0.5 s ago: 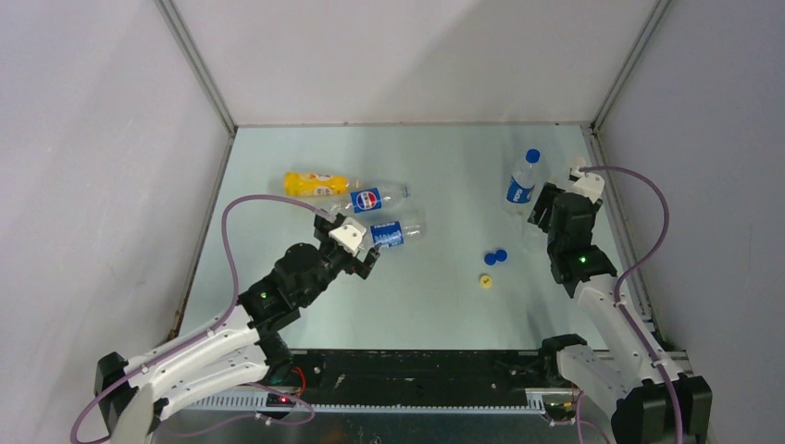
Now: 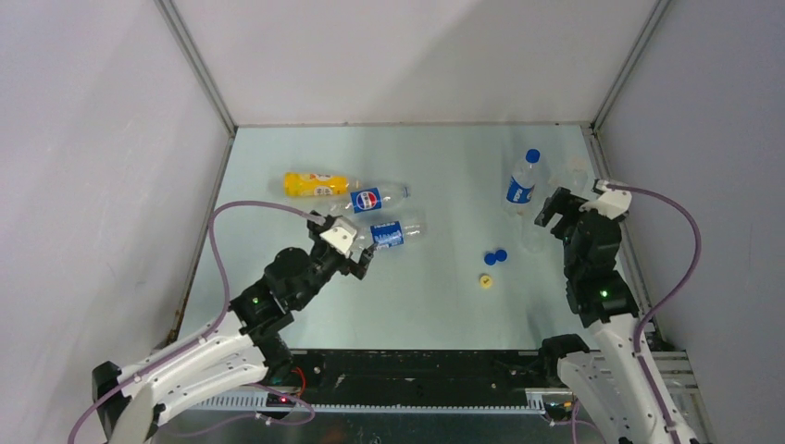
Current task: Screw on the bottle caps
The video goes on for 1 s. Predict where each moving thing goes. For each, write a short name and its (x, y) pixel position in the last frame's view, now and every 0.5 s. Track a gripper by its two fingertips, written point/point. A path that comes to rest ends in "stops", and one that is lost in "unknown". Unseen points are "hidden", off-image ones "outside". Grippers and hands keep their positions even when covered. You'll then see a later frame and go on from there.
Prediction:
robot's left gripper: (343, 216)/(376, 240) (316, 219)/(352, 241) (258, 227)/(299, 238)
robot's right gripper: (550, 199)/(587, 211) (558, 216)/(600, 225) (580, 239)/(626, 246)

